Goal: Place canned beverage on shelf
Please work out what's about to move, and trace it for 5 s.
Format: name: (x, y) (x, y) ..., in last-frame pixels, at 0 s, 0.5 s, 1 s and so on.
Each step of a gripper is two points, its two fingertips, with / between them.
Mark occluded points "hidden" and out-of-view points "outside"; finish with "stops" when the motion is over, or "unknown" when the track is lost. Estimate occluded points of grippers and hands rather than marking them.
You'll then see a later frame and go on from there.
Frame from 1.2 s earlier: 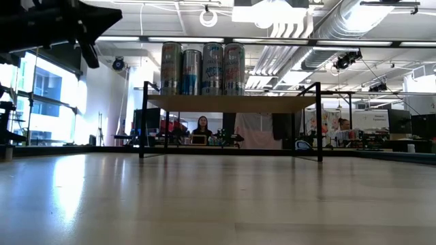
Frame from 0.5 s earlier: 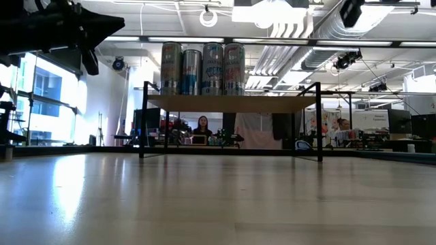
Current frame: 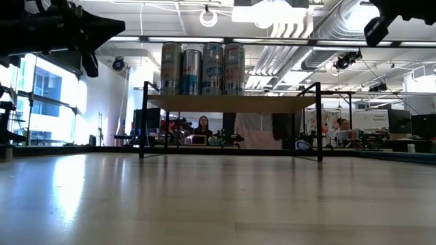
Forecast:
robot's right gripper: outside (358, 8)/(358, 8) (352, 55)/(352, 55) (359, 53)/(359, 53) stops

